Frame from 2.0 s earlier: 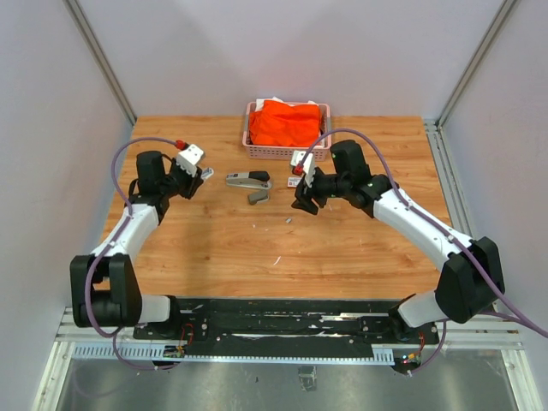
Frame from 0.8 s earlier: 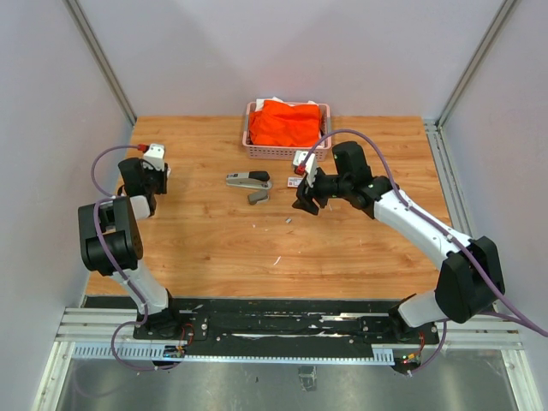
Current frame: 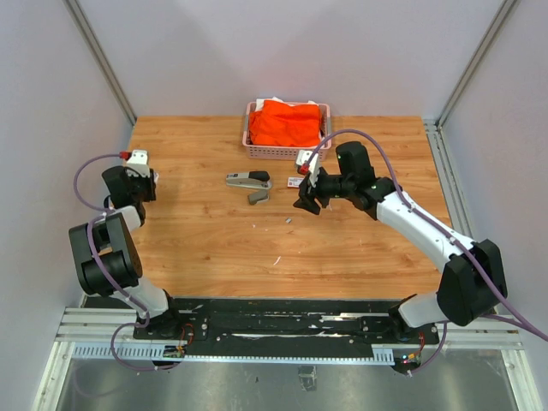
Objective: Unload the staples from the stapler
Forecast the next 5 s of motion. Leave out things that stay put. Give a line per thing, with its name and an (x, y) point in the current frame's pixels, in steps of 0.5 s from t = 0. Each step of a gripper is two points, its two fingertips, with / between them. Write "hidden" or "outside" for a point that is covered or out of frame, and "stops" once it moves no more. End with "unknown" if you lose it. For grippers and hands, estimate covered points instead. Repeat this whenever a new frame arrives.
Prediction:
small pink and white stapler: (149, 180) (149, 187) (151, 192) (150, 193) stops
robot's left gripper: (147, 183)/(154, 183) (149, 192)/(157, 193) (152, 197)/(159, 197) (148, 197)/(162, 197) (140, 198)/(161, 198) (132, 197)/(157, 196) (129, 199)/(154, 199) (120, 197)/(146, 195) (119, 196)/(145, 195) (118, 201)/(145, 201) (112, 201)/(139, 200)

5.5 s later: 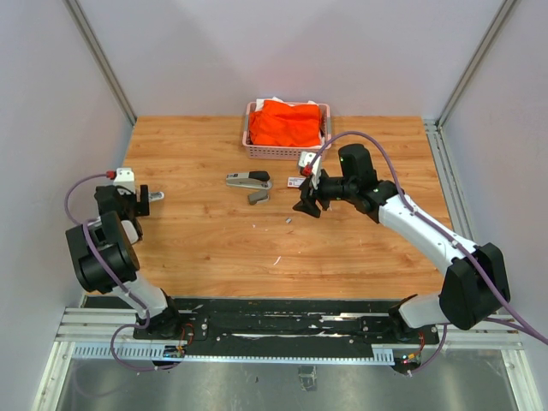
small grey and white stapler: (258, 197) (258, 197) (258, 197) (258, 197) (258, 197) (258, 197) (259, 198) (267, 206) (275, 227) (277, 244) (278, 248)
robot's left gripper: (110, 202)/(139, 200) (118, 194)/(149, 198) (180, 180)/(204, 198) (236, 185)/(249, 207) (246, 188)/(257, 209) (247, 191)/(257, 208) (251, 197)/(254, 204) (259, 205)/(262, 211) (266, 229)/(267, 234) (269, 246)/(269, 251) (270, 250)/(269, 254)
robot's right gripper: (293, 207)/(299, 189) (293, 209)/(300, 188) (300, 206)/(307, 185) (314, 204)/(322, 183) (315, 204)/(322, 184) (314, 208)/(320, 187) (313, 211)/(319, 189) (315, 222)/(316, 198) (313, 236)/(308, 215) (295, 236)/(292, 225) (290, 241)/(286, 231)

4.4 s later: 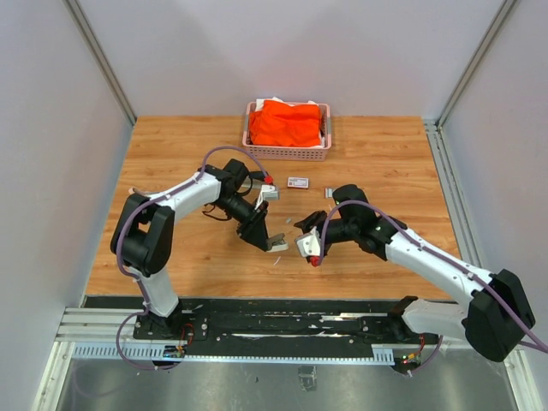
small grey and white stapler: (277, 243) (277, 248) (278, 249) (278, 249) (278, 250) (278, 249) (277, 244) (278, 234) (278, 229) (282, 214) (282, 211)
robot's left gripper: (269, 244)/(268, 248) (270, 250)/(269, 254) (270, 250)/(269, 254) (270, 251)/(270, 255) (270, 251)/(269, 255) (268, 242)/(265, 257) (245, 198)/(249, 221) (224, 174)/(239, 202) (228, 171)/(242, 199) (252, 178)/(260, 209) (276, 195)/(277, 225)
robot's right gripper: (298, 237)/(294, 226) (291, 239)/(288, 229) (286, 245)/(283, 237) (284, 247)/(281, 241) (283, 244)/(282, 242) (285, 246)/(284, 244) (285, 234)/(285, 232) (286, 228)/(286, 226) (288, 225)/(288, 223) (291, 210)/(292, 210) (290, 208)/(290, 209)

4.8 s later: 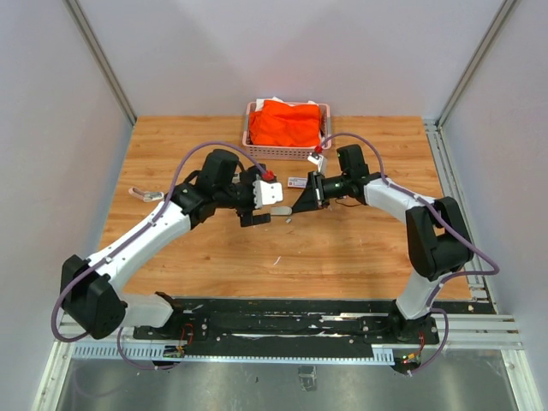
small grey and white stapler: (282, 211) hidden hidden hidden (288, 207) (290, 201) (291, 198) (291, 199) stops
robot's left gripper: (266, 184)/(269, 216) (280, 200)/(281, 223) (286, 205)/(287, 215) (288, 207)/(289, 213) (287, 201)/(288, 208) (279, 194)/(281, 200) (278, 191)/(280, 198) (276, 194)/(278, 199) (279, 194)/(281, 201) (275, 187)/(281, 201) (271, 182)/(284, 207)
robot's right gripper: (291, 210)/(292, 210) (289, 208)/(290, 209) (290, 209)/(291, 210) (293, 209)/(294, 209) (296, 206)/(297, 206) (301, 198)/(301, 199) (305, 193)/(305, 194) (306, 194)/(306, 195) (308, 198)/(308, 198) stops

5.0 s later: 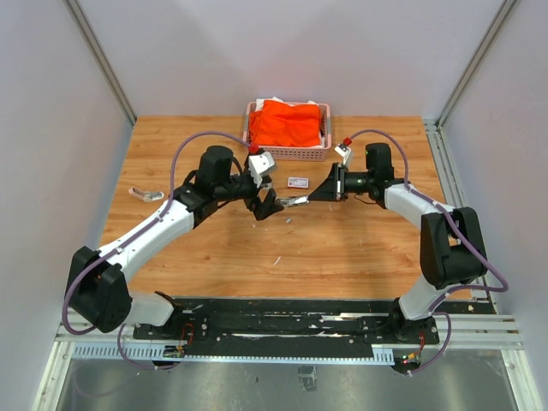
small grey and white stapler: (290, 202) (290, 206) (288, 208) (286, 210) (285, 211) (285, 212) (285, 212) (275, 206) hidden hidden hidden
robot's left gripper: (271, 181)/(284, 207) (280, 178)/(290, 203) (286, 195)/(293, 215) (288, 201)/(293, 217) (289, 205)/(293, 216) (290, 207)/(292, 213) (290, 207)/(292, 213) (278, 200)/(281, 206) (255, 199)/(259, 206) (260, 196)/(263, 203) (264, 198)/(266, 206)
robot's right gripper: (309, 197)/(310, 197) (309, 200)/(310, 200) (305, 202)/(306, 201) (304, 201)/(304, 200) (303, 201)/(303, 200) (304, 202)/(304, 201) (304, 202)/(304, 201) (305, 201)/(308, 196) (316, 193)/(320, 189) (329, 184)/(334, 181) (339, 179)/(345, 177)

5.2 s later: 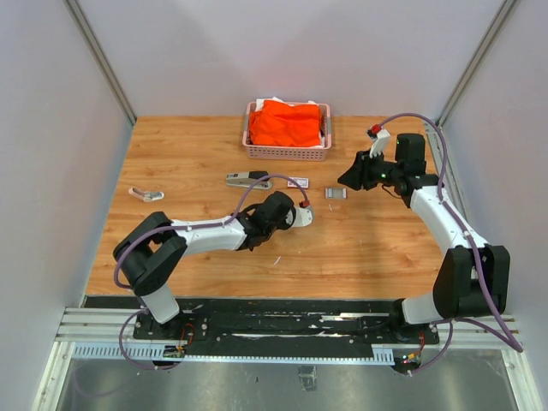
small grey and white stapler: hidden hidden hidden (265, 212) (264, 212) (269, 211) (277, 208) (279, 213) (279, 216) (278, 221) (277, 227)
robot's left gripper: (268, 204)/(270, 212) (265, 207)/(268, 214) (265, 211)/(267, 218) (263, 204)/(267, 211) (270, 207)/(274, 214) (266, 206)/(271, 212) (276, 201)/(282, 206) (277, 206)/(283, 211) (279, 210)/(284, 214) (275, 209)/(280, 213) (270, 220)/(274, 224)
robot's right gripper: (339, 179)/(345, 177) (340, 179)/(346, 177) (341, 178)/(347, 176) (338, 179)/(344, 177) (320, 204)/(328, 189) (305, 212)/(310, 197) (290, 218)/(297, 201) (291, 212)/(303, 195) (285, 215)/(297, 198) (288, 213)/(300, 196) (292, 218)/(297, 197)

